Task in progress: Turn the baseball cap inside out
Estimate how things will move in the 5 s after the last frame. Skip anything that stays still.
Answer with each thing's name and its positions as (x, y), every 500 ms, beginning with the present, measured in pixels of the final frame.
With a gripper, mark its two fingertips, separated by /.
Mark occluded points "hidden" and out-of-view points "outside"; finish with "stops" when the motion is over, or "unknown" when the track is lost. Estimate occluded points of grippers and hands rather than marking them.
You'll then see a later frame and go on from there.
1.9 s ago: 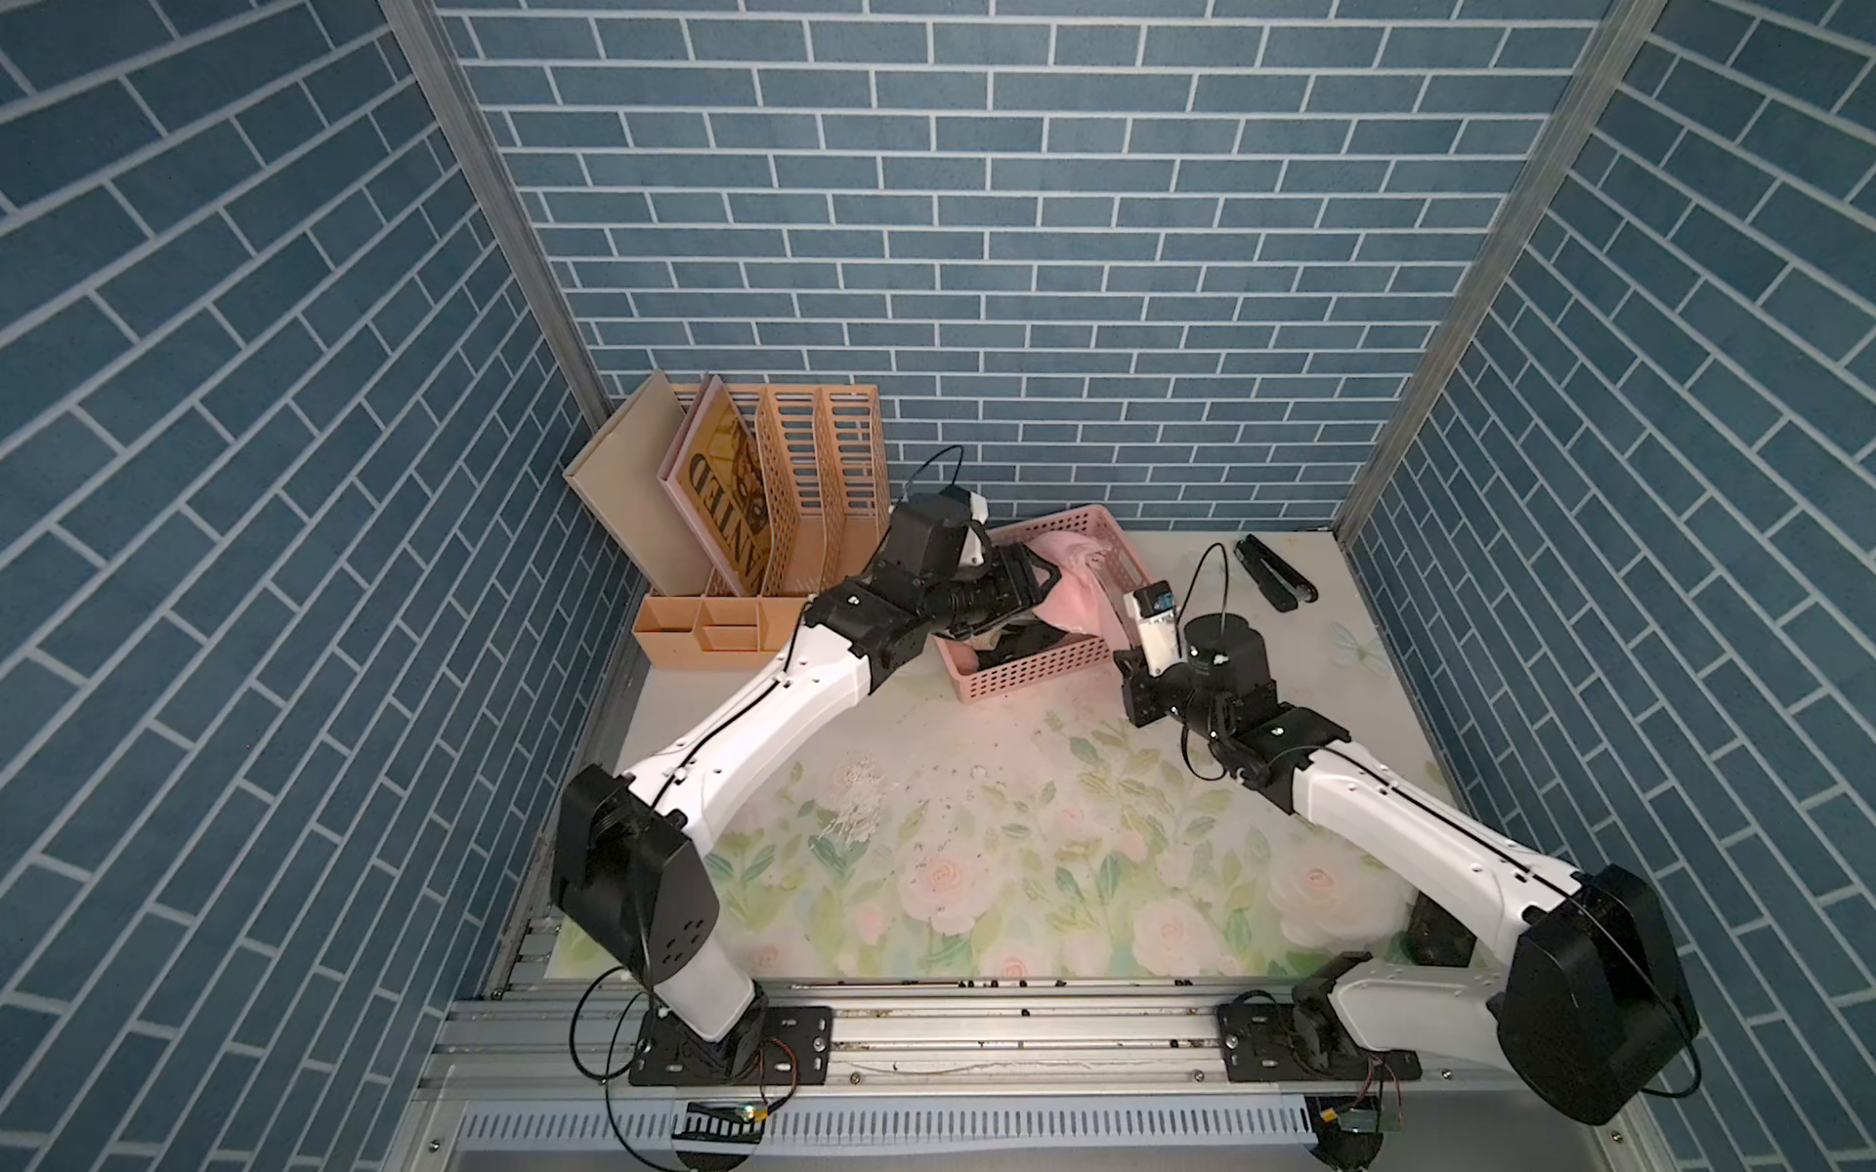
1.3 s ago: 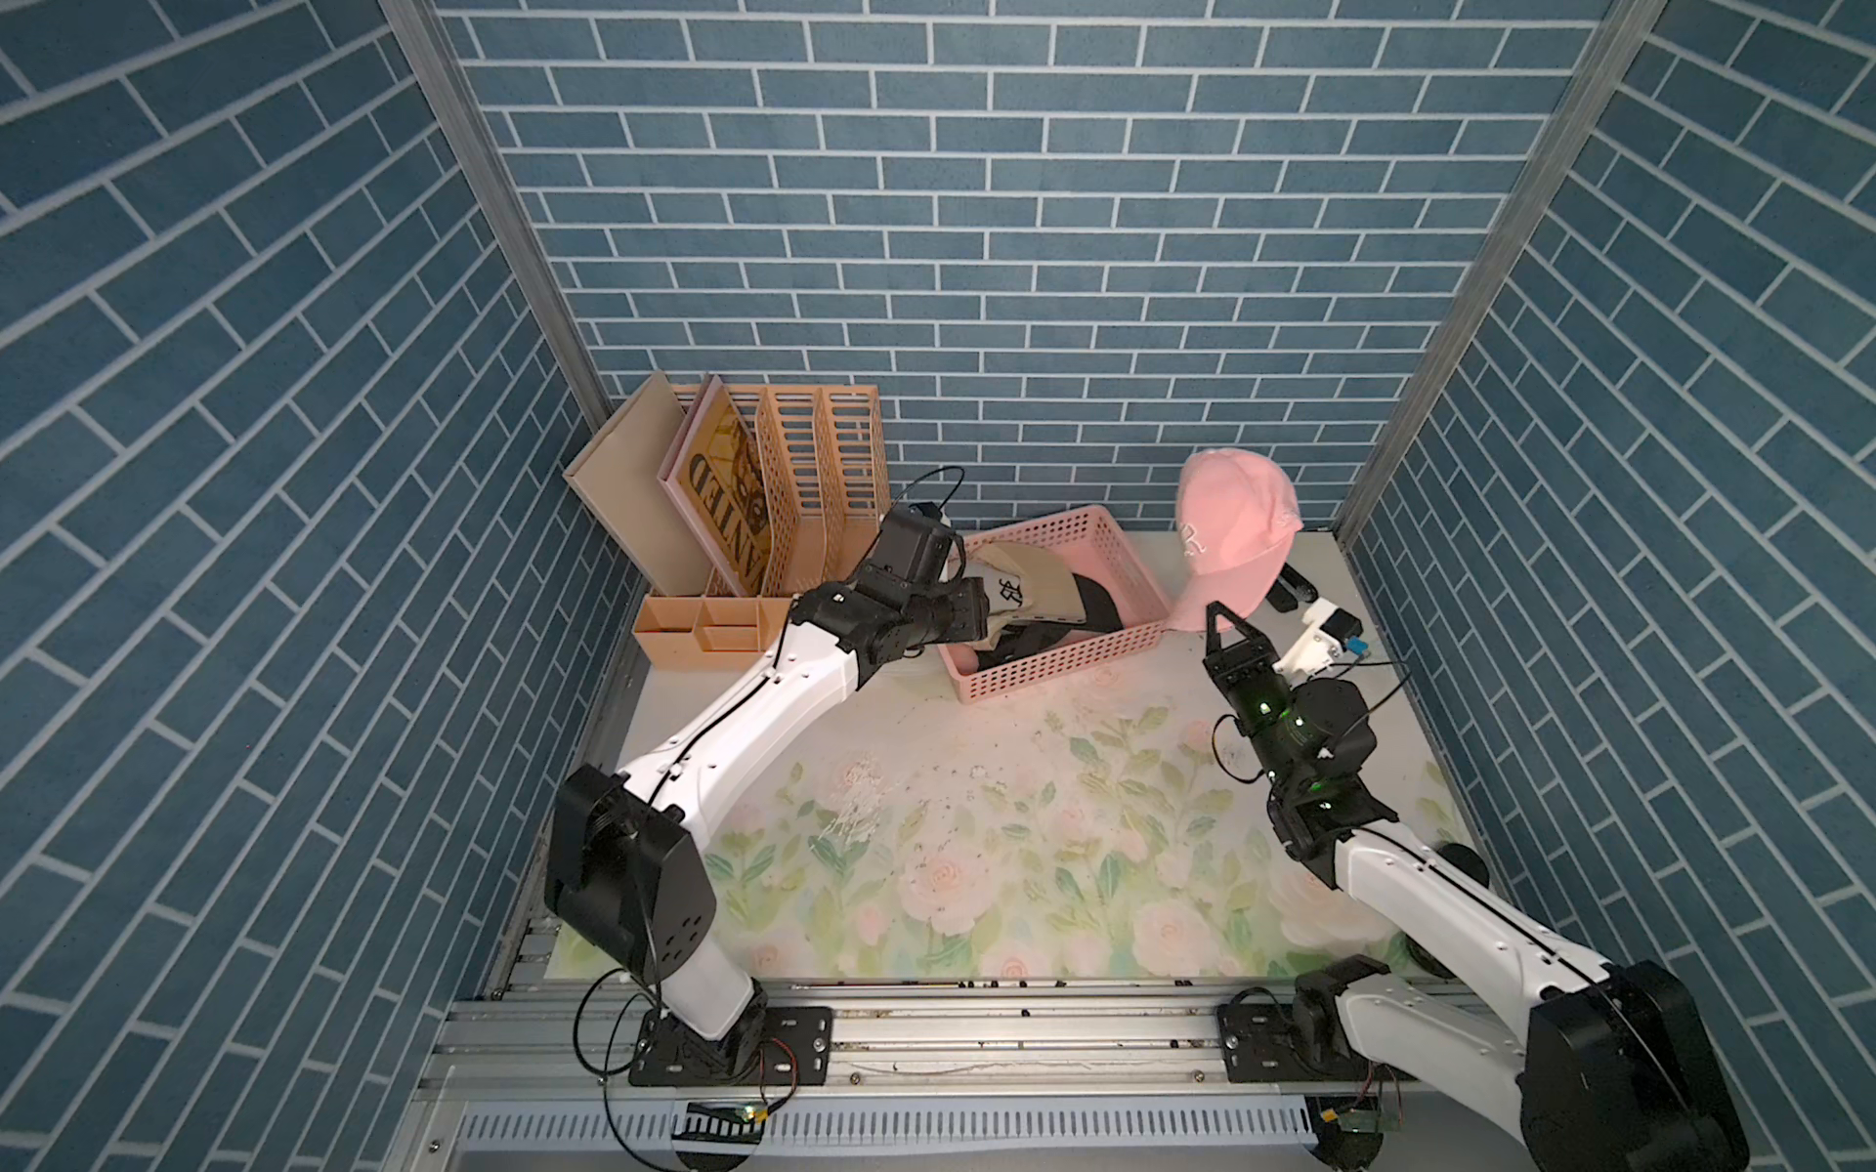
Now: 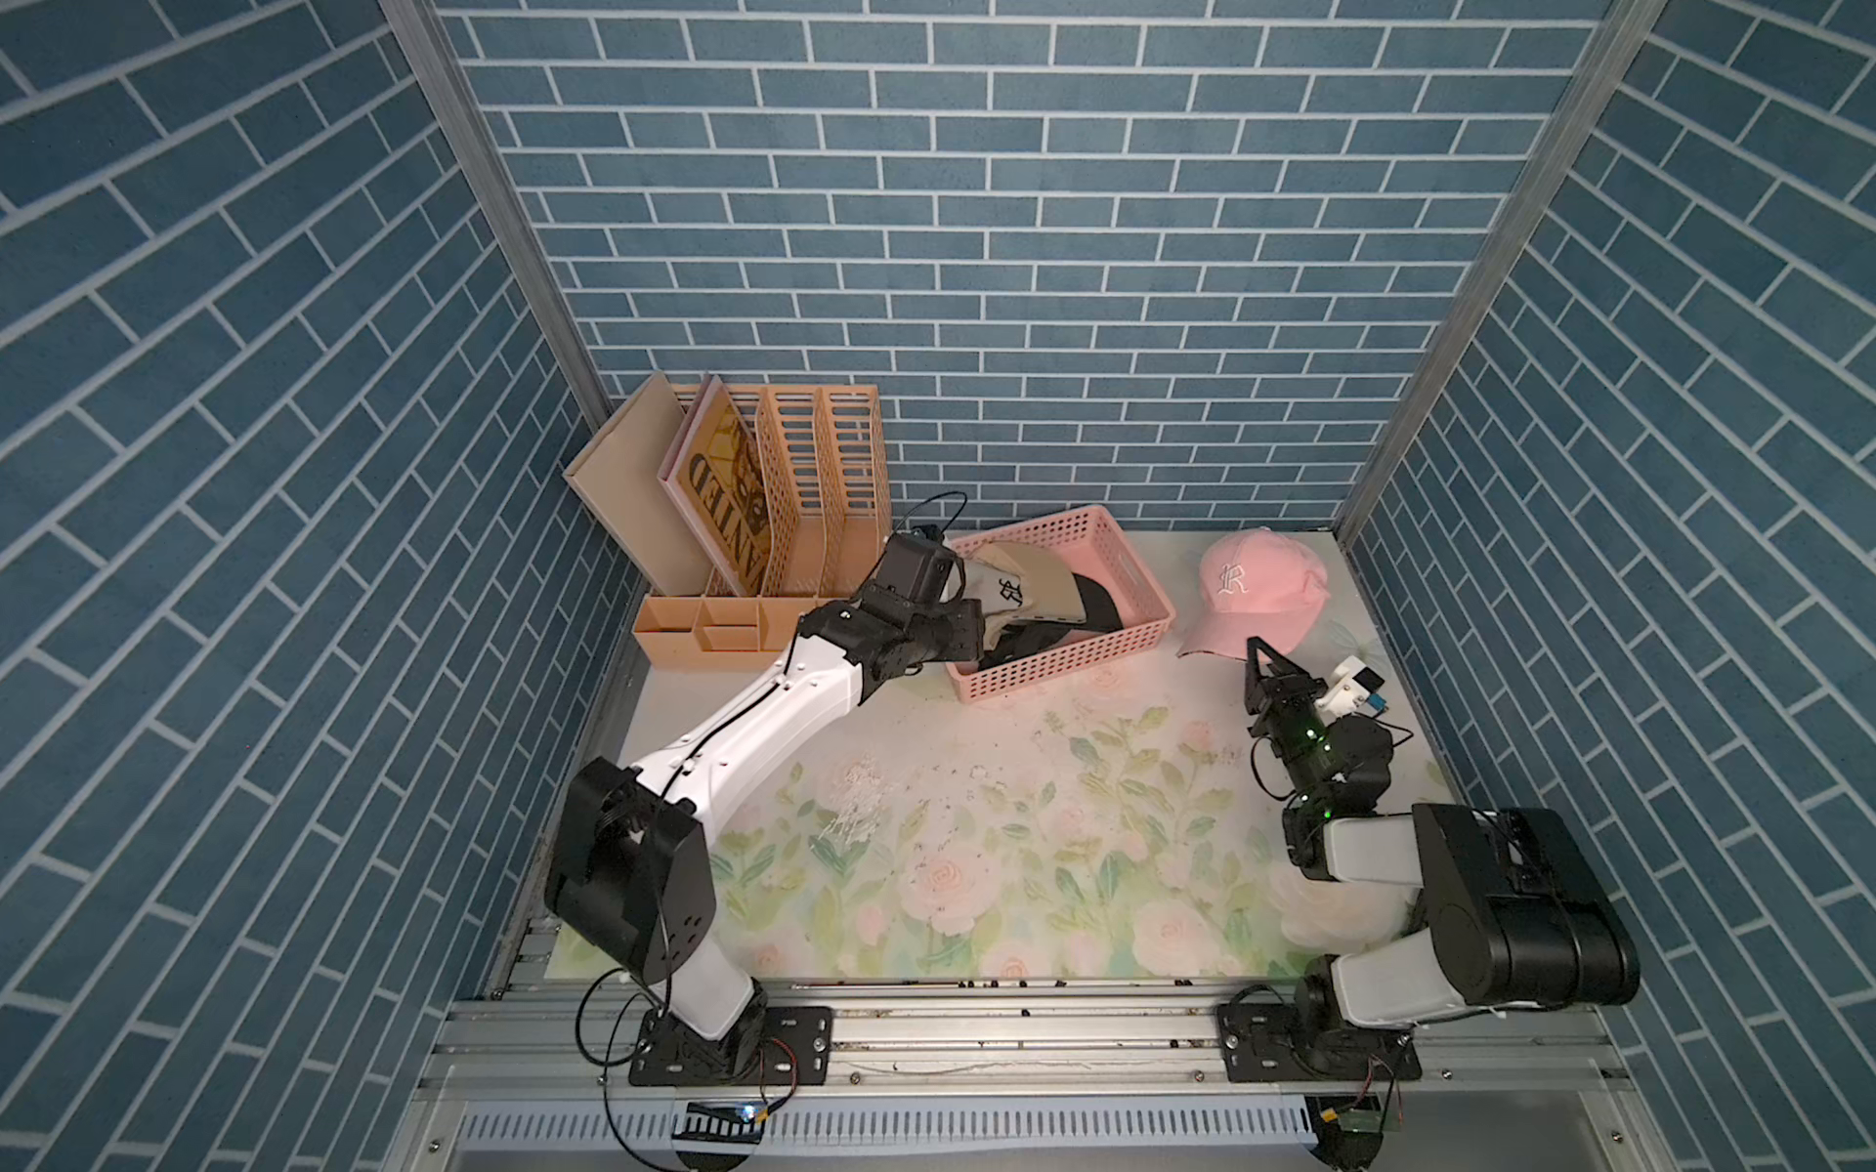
pink baseball cap: (1254, 592) (1240, 604) (1239, 622) (1238, 641) (1236, 657) stops
robot's left gripper: (940, 627)/(983, 625) (941, 631)/(984, 630) (942, 629)/(985, 628) (943, 632)/(985, 631) (942, 633)/(984, 632) (943, 633)/(985, 632) (928, 592)/(973, 593) (935, 593)/(972, 593) (921, 589)/(974, 592) (857, 548)/(934, 556) (856, 561)/(930, 569)
robot's right gripper: (1254, 641)/(1253, 644) (1240, 654)/(1239, 657) (1234, 684)/(1233, 687) (1234, 708)/(1230, 740) (1197, 701)/(1214, 745) (1128, 681)/(1162, 719) (1187, 632)/(1233, 662) (1165, 596)/(1218, 613) (1041, 618)/(1084, 599) (1012, 627)/(1044, 598) (1009, 614)/(1027, 599)

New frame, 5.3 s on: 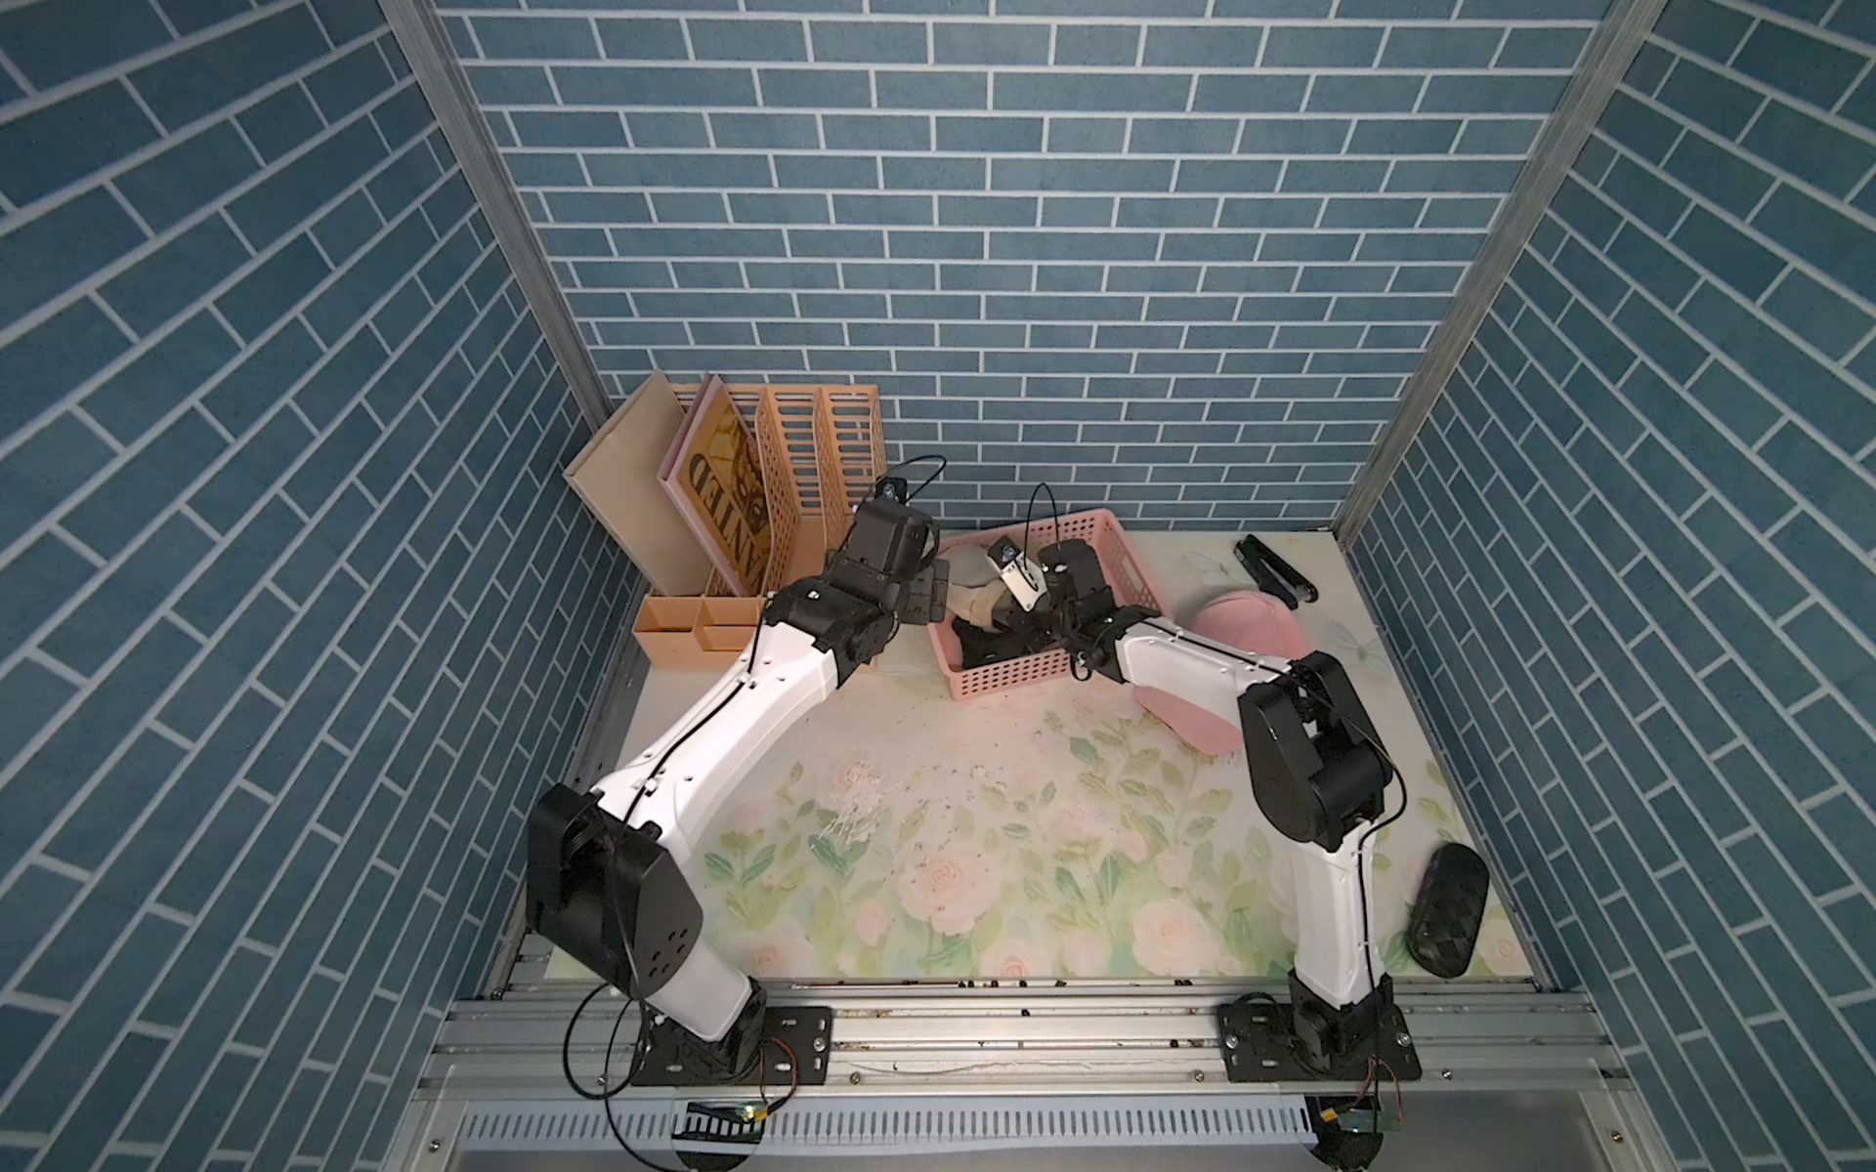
beige baseball cap: (1000, 595) (1019, 530) (1078, 547) (1108, 568) (1099, 600) (1092, 597) (1095, 635) (1085, 661) (1077, 677) (1090, 677) (1085, 645)
robot's left gripper: (859, 568)/(929, 575) (899, 571)/(953, 579) (993, 631)/(1049, 668) (1009, 635)/(1062, 681) (1036, 646)/(1055, 666) (1043, 666)/(1045, 668) (1037, 682)/(1037, 685) (1036, 696)/(1035, 698) (1046, 712)/(1045, 714) (1037, 717)/(1037, 720) (1020, 682)/(1021, 685)
robot's right gripper: (1013, 599)/(1017, 594) (1063, 550)/(1067, 547) (1124, 576)/(1126, 579) (1138, 582)/(1139, 585) (1125, 615)/(1125, 619) (1123, 608)/(1135, 625) (1182, 587)/(1228, 592) (1098, 637)/(1144, 619) (1076, 653)/(1119, 627) (1166, 617)/(1169, 616) (1163, 650)/(1169, 651)

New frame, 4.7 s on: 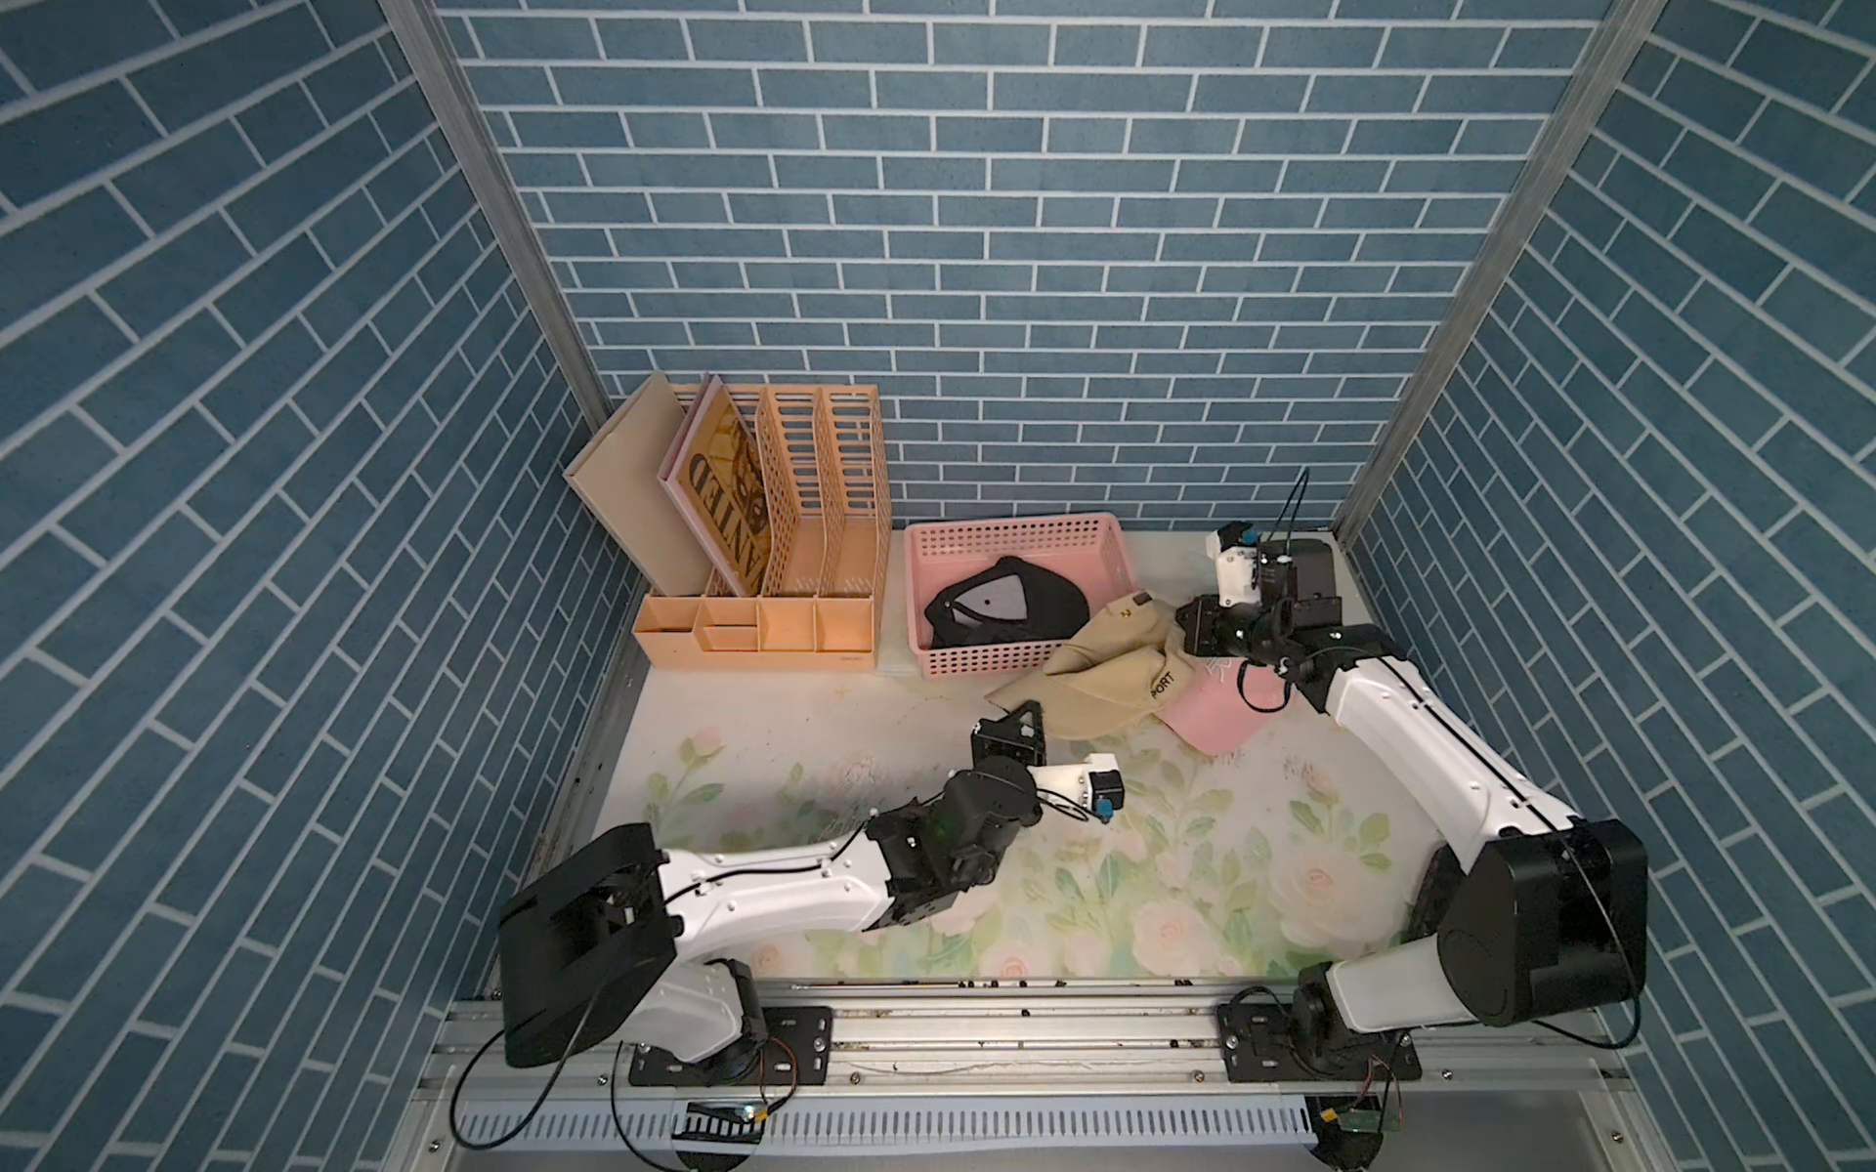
beige baseball cap: (1102, 671) (1073, 627) (1123, 604) (1121, 611) (1110, 590) (1094, 571) (1097, 605) (1095, 615) (1099, 622) (1108, 625) (1116, 604)
robot's left gripper: (1037, 708)/(1037, 710) (995, 659)/(996, 661) (1025, 655)/(1026, 658) (1024, 670)/(1026, 673) (1014, 643)/(1017, 645) (1032, 606)/(1035, 608) (1049, 642)/(1052, 644) (1055, 654)/(1058, 656) (1042, 648)/(1046, 649) (1064, 664)/(1067, 666) (1058, 654)/(1061, 656)
robot's right gripper: (1177, 614)/(1181, 614) (1154, 650)/(1166, 652) (1169, 610)/(1205, 603) (1153, 629)/(1198, 606) (1170, 576)/(1175, 574) (1143, 583)/(1184, 576) (1119, 598)/(1122, 596) (1043, 592)/(1068, 579) (1097, 593)/(1136, 575) (1107, 557)/(1115, 555) (1130, 499)/(1159, 501)

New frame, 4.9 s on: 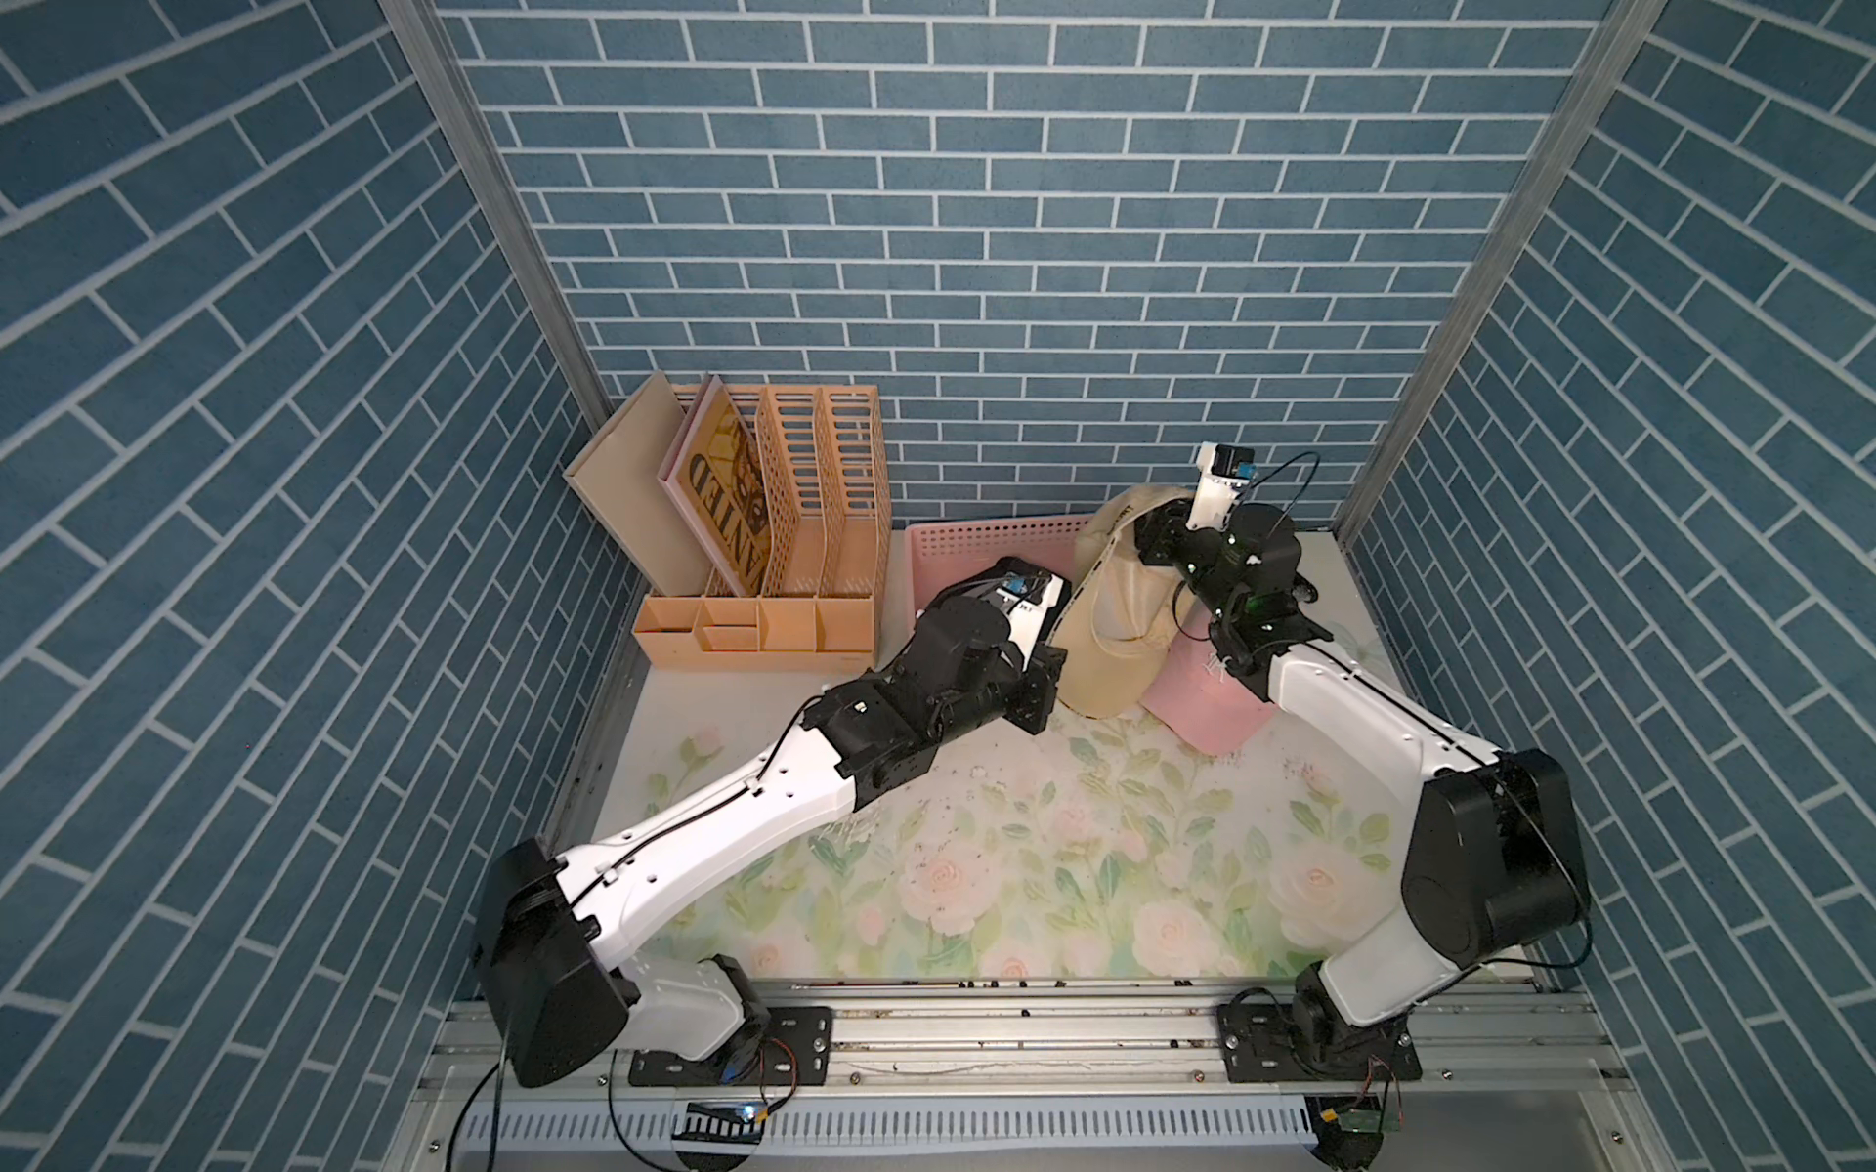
robot's right gripper: (1138, 487)/(1162, 489) (1135, 570)/(1143, 570) (1113, 580)/(1114, 580) (1123, 573)/(1156, 570) (1114, 578)/(1118, 577) (1146, 516)/(1150, 517) (1153, 539)/(1176, 543) (1111, 601)/(1125, 599) (1113, 638)/(1127, 633) (1154, 577)/(1170, 572) (1092, 627)/(1092, 627)

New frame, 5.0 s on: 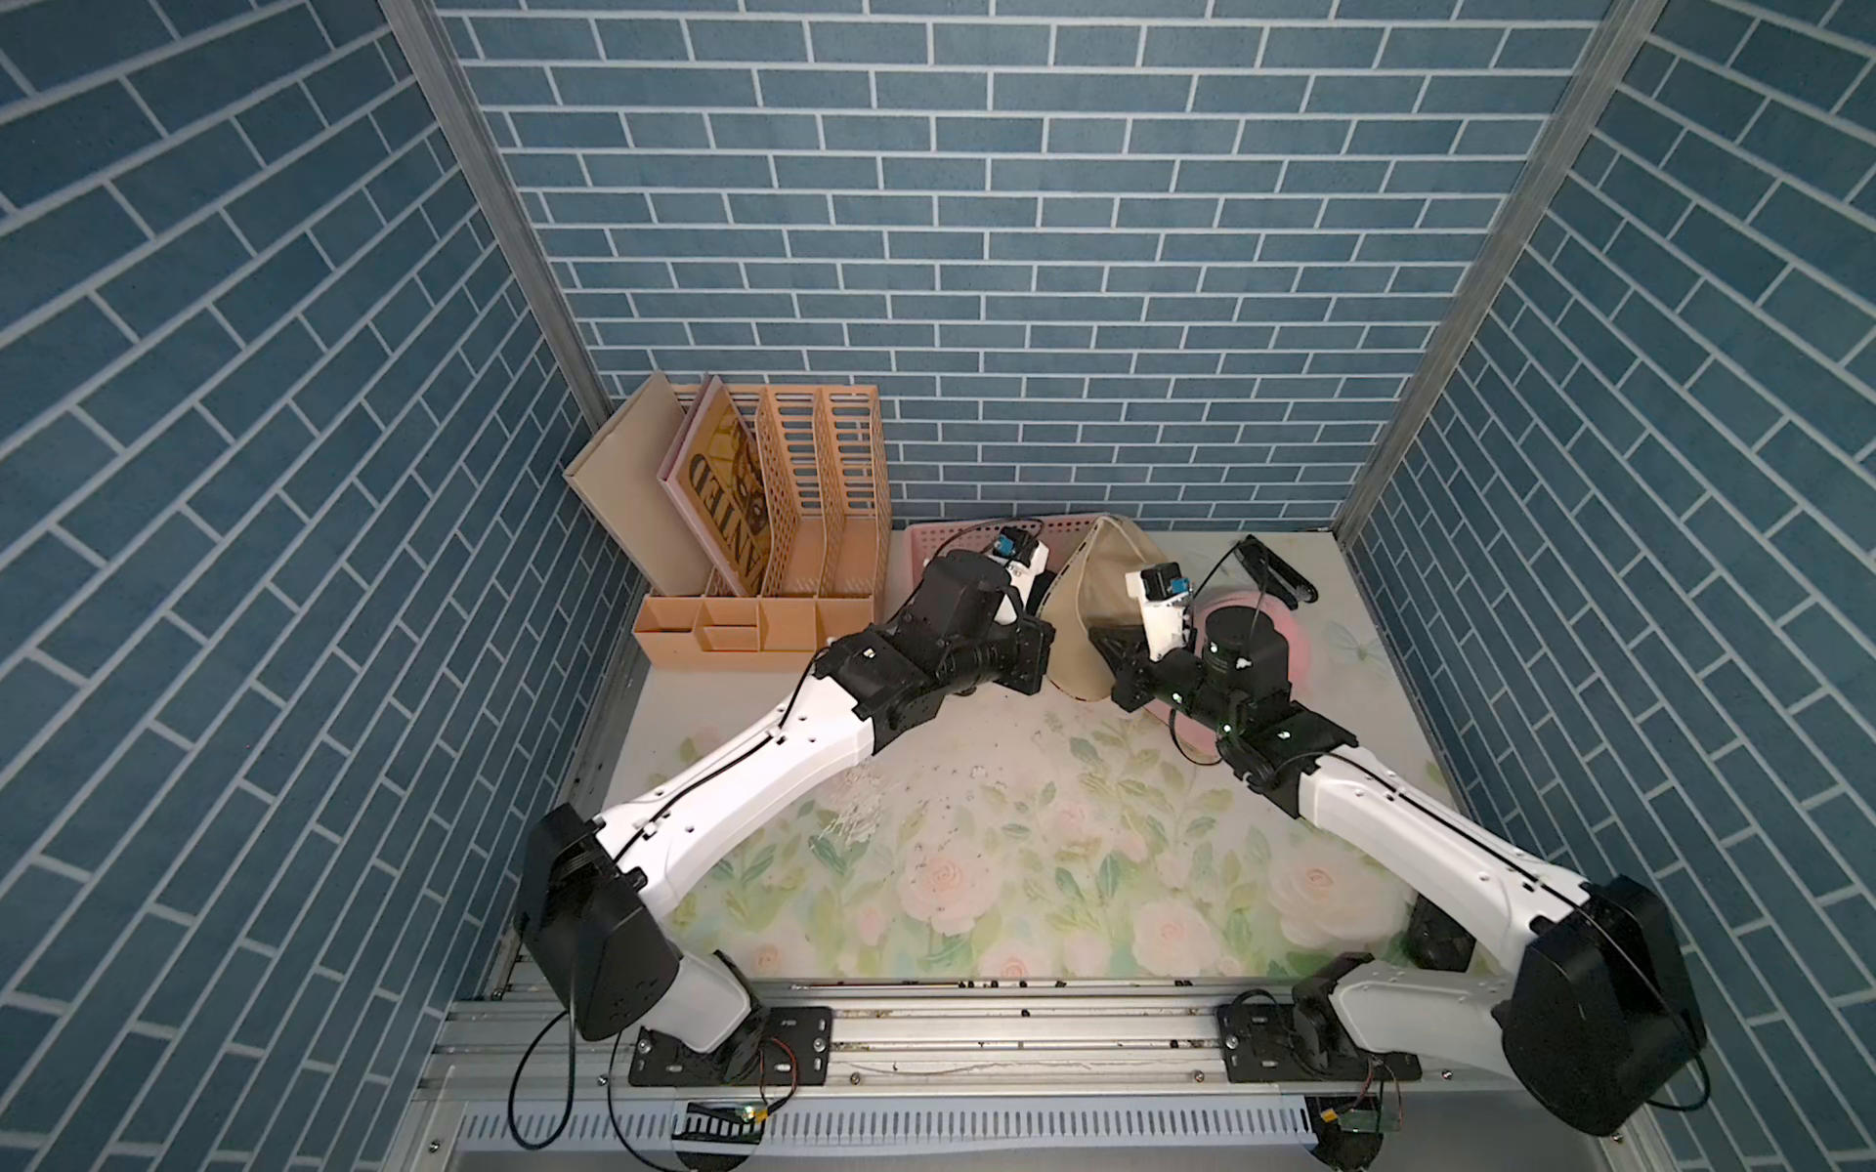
beige baseball cap: (1102, 607) (1118, 618) (1114, 623) (1109, 624) (1086, 615) (1100, 594) (1113, 589) (1032, 641) (974, 633) (871, 662) (823, 692)
robot's left gripper: (1049, 633)/(1053, 634) (1064, 651)/(1066, 652) (1058, 661)/(1061, 662) (1057, 651)/(1060, 652) (1030, 636)/(1033, 637) (1041, 629)/(1044, 628) (1049, 628)/(1052, 628) (1027, 612)/(1050, 609) (864, 526)/(913, 523) (743, 540)/(830, 534) (743, 540)/(831, 537)
robot's right gripper: (1093, 634)/(1094, 633) (1107, 519)/(1108, 519) (1172, 542)/(1173, 543) (1144, 569)/(1151, 569) (1086, 633)/(1117, 619) (1026, 708)/(1061, 669) (1051, 661)/(1084, 635) (1063, 647)/(1067, 644) (1053, 607)/(1056, 605) (945, 641)/(947, 641) (886, 648)/(888, 648)

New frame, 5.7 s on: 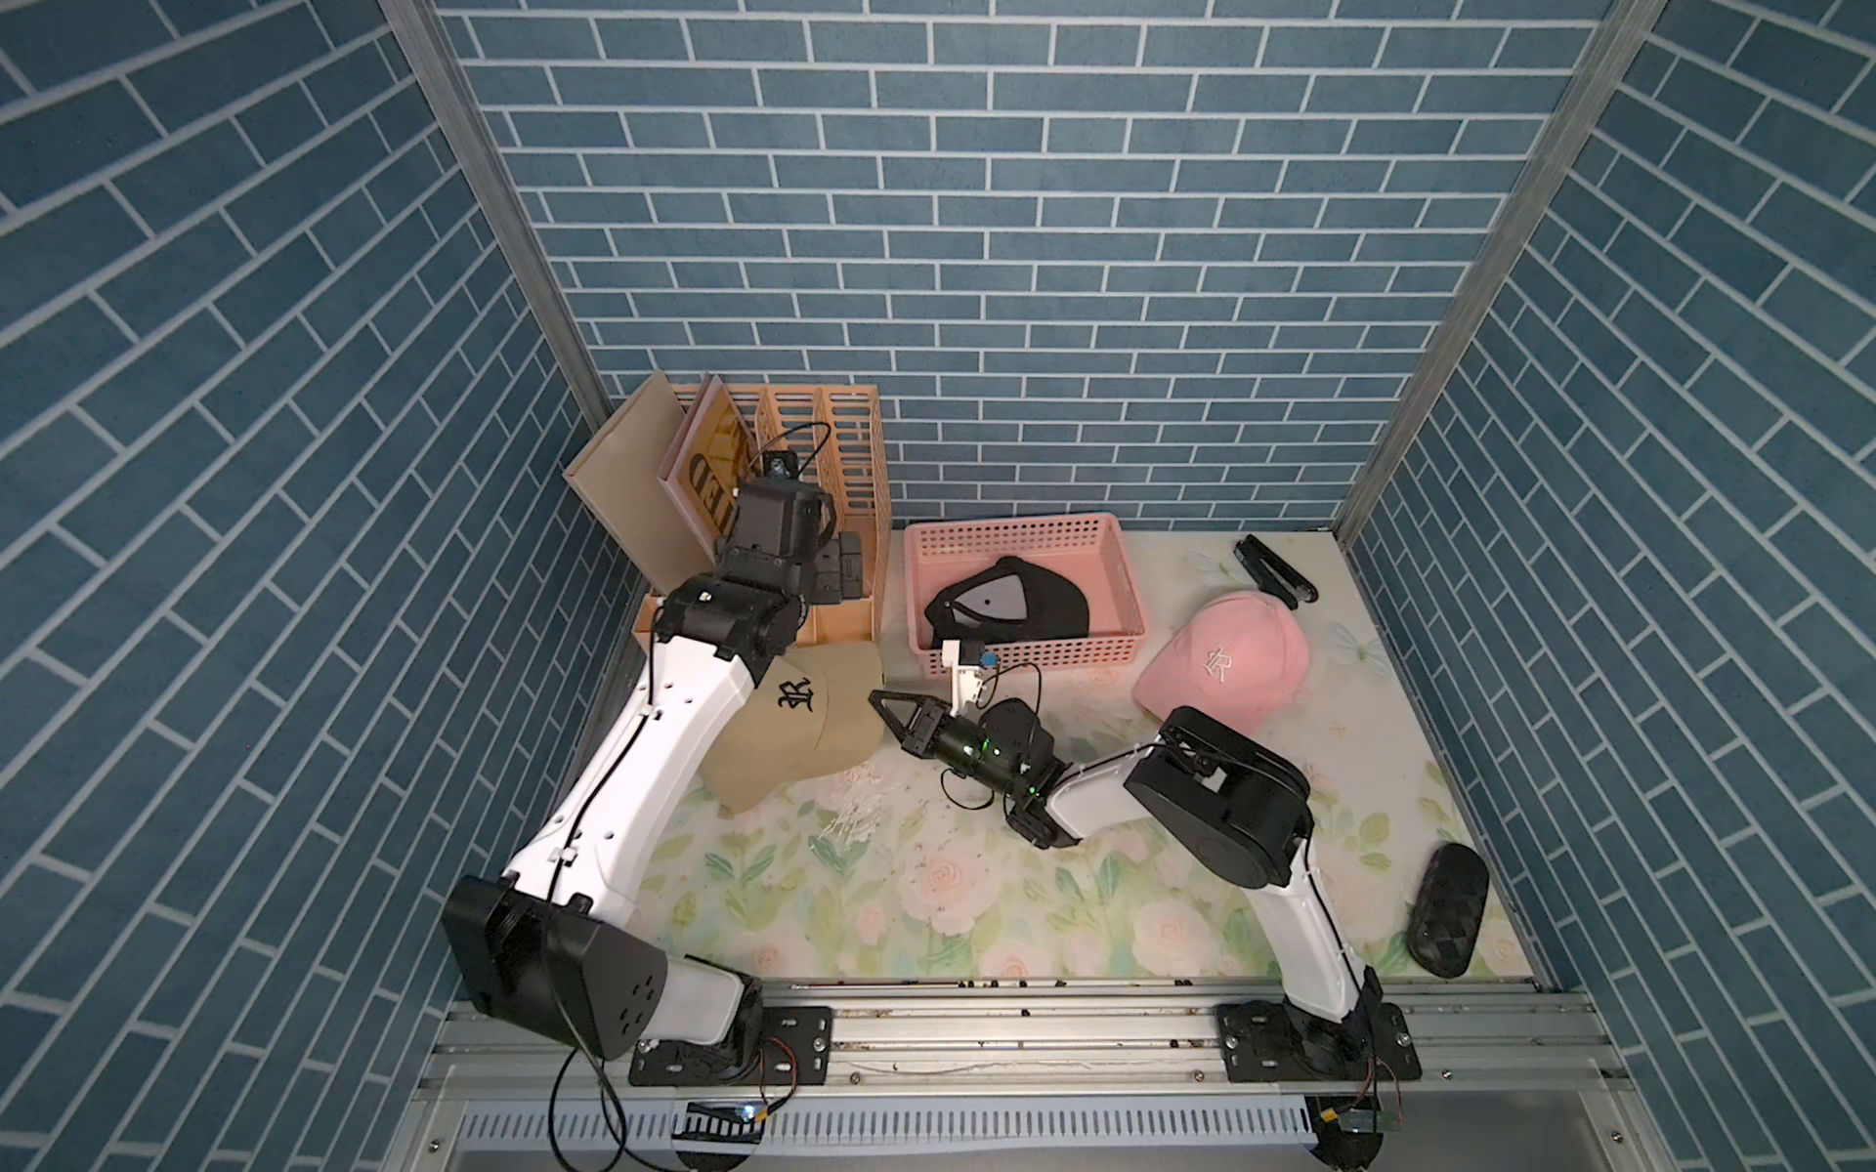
robot's left gripper: (756, 551)/(841, 549) (764, 556)/(848, 557) (771, 554)/(855, 555) (789, 557)/(872, 562) stops
robot's right gripper: (872, 694)/(873, 695) (891, 702)/(892, 702) (873, 680)/(877, 682) (871, 709)/(896, 717) (867, 717)/(882, 719) (856, 747)/(869, 748) (858, 745)/(880, 748) (852, 728)/(853, 728) (850, 747)/(859, 750) (827, 713)/(840, 718) (856, 731)/(878, 734)

